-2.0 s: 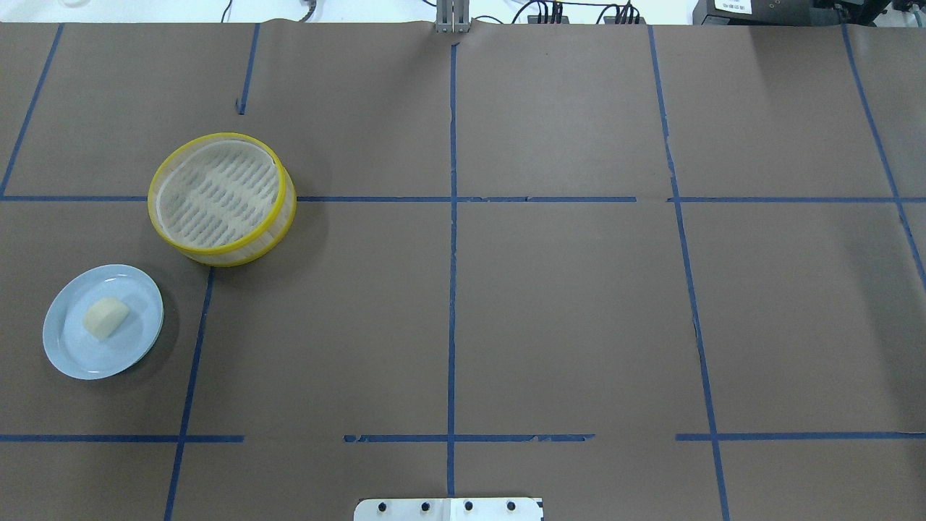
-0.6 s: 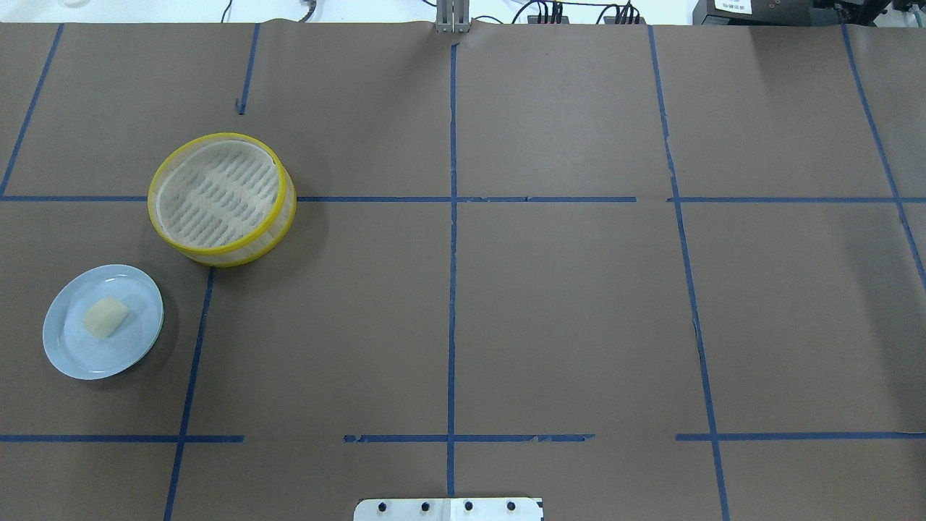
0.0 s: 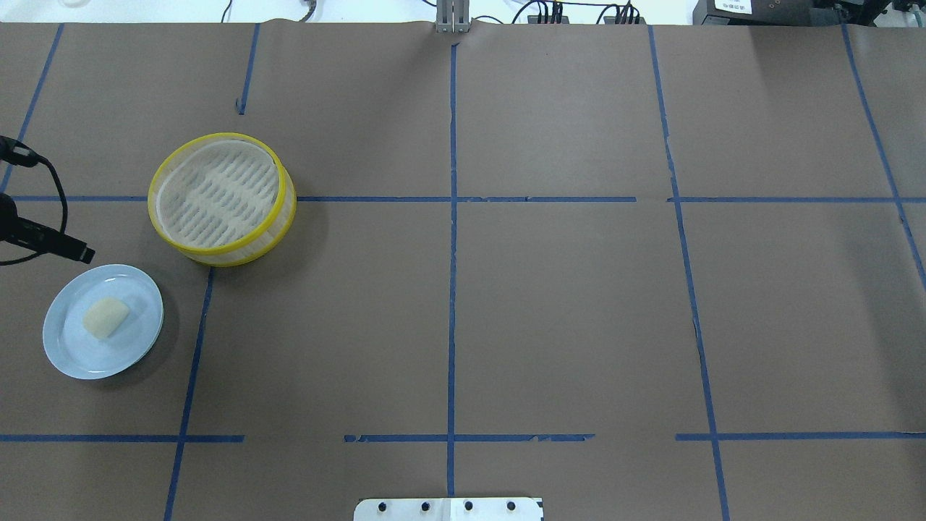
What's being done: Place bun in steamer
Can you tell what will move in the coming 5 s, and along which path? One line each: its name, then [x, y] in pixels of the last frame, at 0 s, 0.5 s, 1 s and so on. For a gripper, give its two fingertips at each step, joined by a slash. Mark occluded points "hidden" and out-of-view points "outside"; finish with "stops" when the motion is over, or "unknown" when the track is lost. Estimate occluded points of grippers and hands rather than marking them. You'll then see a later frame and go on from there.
white bun: [104, 317] [104, 317] [104, 317] [104, 317] [106, 315] [111, 310] [115, 306] [126, 289] [152, 246] [177, 203] [196, 189]
robot's left gripper: [31, 236]/[81, 252] [69, 295]/[117, 314] [73, 296]/[120, 317] [83, 297]/[126, 318] [90, 307]/[128, 326] [97, 313]/[125, 327] [107, 312]/[126, 321] [111, 288]/[126, 293] [130, 241]/[148, 241] [167, 194]/[186, 193] [192, 192]/[213, 190]

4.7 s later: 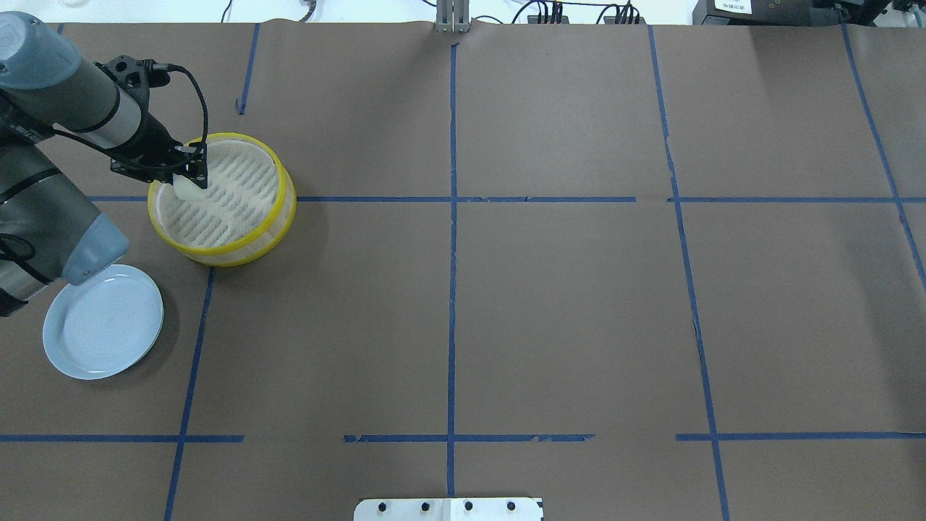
white bun: [190, 182] [202, 196] [214, 210] [220, 212] stops
robot's left gripper: [182, 185]/[202, 184] [201, 203]/[222, 202] [209, 212]/[231, 211] [210, 215]/[236, 214] [178, 187]/[229, 185] [64, 133]/[121, 135] outside outside outside outside outside

